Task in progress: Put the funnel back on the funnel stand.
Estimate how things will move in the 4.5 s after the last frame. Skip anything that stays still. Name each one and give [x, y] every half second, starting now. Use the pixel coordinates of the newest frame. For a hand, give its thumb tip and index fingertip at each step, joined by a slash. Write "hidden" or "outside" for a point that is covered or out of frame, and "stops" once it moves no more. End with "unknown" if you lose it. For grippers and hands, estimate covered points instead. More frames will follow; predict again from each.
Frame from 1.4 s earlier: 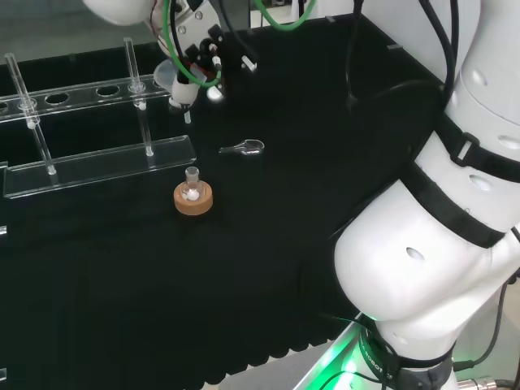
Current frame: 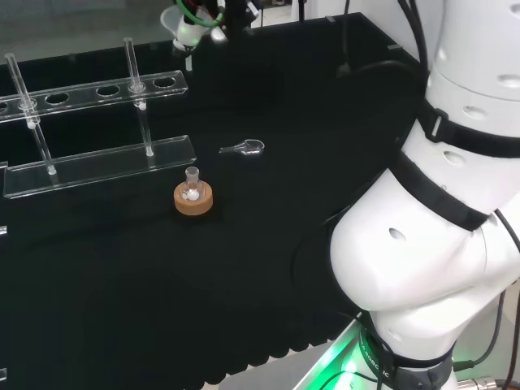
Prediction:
translucent plastic funnel: [180, 31] [170, 35] [159, 39] [154, 46] [153, 54] [154, 63] [159, 72] [162, 78] stops
five-fingered robot hand: [180, 52]/[197, 28] [169, 56]/[186, 32] [159, 59]/[175, 36] [154, 65]/[170, 42] [154, 73]/[168, 49] [155, 80]/[169, 57] [151, 86]/[175, 56] [150, 87]/[182, 53] [157, 77]/[195, 45] [166, 67]/[210, 37]

